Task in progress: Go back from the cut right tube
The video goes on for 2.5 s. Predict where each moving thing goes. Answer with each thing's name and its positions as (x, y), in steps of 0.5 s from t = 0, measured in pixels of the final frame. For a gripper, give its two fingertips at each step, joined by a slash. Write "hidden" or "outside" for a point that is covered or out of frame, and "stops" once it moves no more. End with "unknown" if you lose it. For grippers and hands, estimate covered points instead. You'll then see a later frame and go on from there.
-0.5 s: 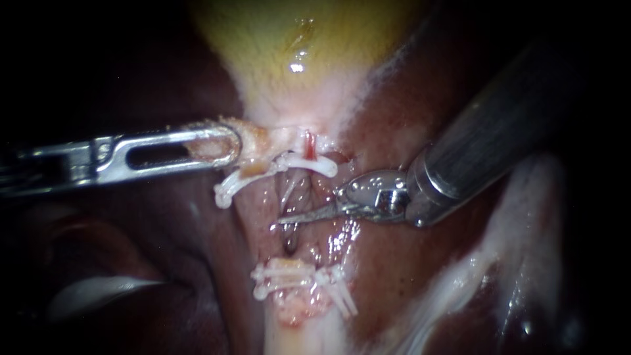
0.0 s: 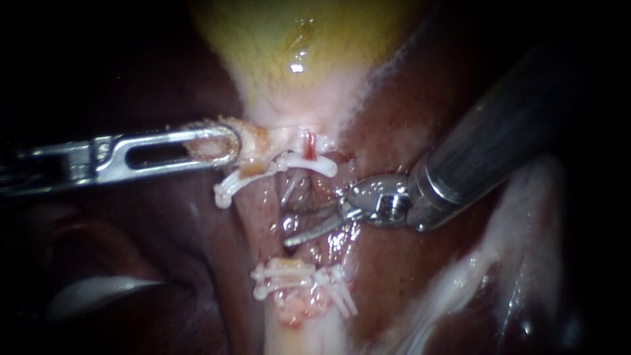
cut duct stump with white clip: (244, 156) (244, 156) (244, 156) (244, 156) (261, 151) (273, 147)
left gripper: (241, 144)/(238, 137) (241, 144)/(238, 137) (240, 143)/(237, 136) (241, 143)/(238, 136) (263, 136)/(259, 129) (279, 131)/(275, 124)
right gripper: (282, 217)/(284, 244) (283, 209)/(291, 252) (336, 186)/(343, 235) (376, 175)/(382, 227) (388, 175)/(393, 227) (391, 177)/(396, 229)

